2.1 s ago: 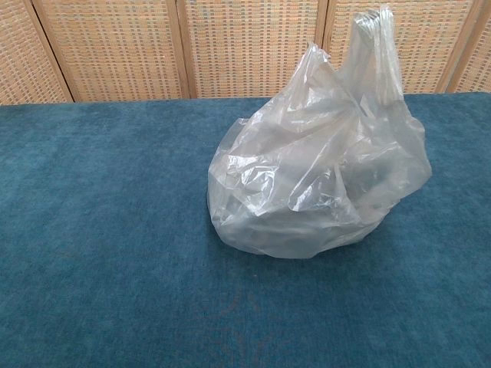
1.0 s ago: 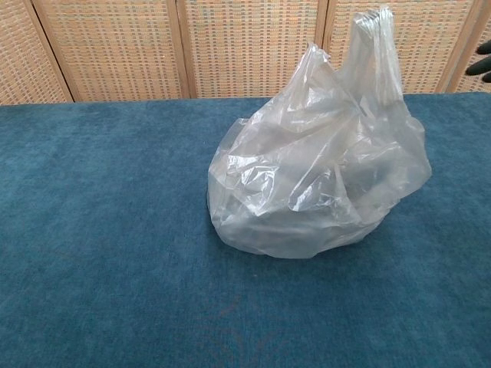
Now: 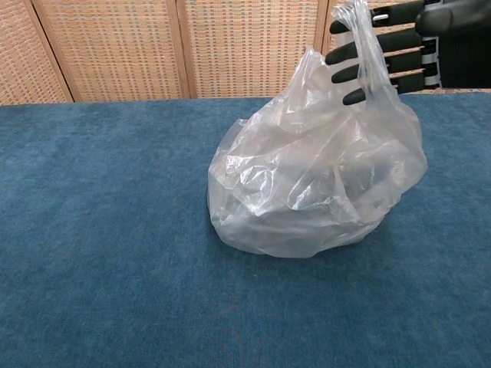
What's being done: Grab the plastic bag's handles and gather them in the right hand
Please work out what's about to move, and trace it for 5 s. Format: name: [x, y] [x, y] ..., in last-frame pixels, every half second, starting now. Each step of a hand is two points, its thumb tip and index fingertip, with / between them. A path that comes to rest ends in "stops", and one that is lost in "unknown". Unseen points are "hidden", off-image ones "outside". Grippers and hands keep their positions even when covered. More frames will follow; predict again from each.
translucent plastic bag: [318, 159] [317, 159] [317, 158] [320, 150] [323, 145] [325, 140] [326, 137] [327, 134] [327, 132] [324, 128] [315, 120]
right robot hand: [420, 25]/[332, 28] [379, 2]/[301, 38] outside outside outside outside outside outside outside outside outside
left robot hand: outside outside outside outside outside outside [174, 33]/[203, 0] [251, 53]/[284, 2] [283, 45]/[309, 11] [282, 44]/[286, 27] outside

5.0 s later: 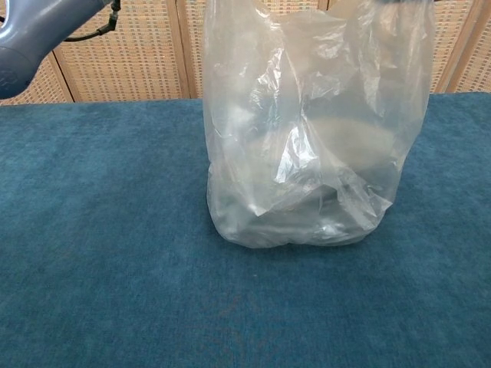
translucent plastic bag: [315, 120] [311, 116] [310, 118] [306, 121] [304, 122] [300, 125] [299, 126] [298, 127] stops

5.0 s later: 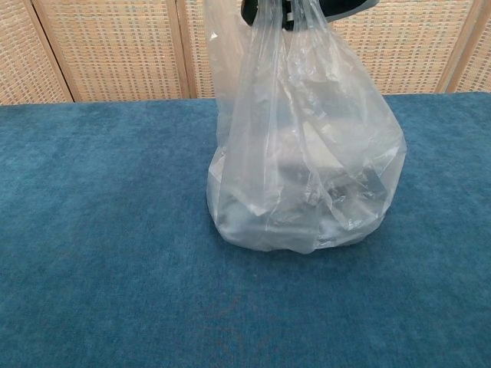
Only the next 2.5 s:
translucent plastic bag: [298, 130] [302, 131] [305, 127] [310, 121] [314, 118] [312, 112]

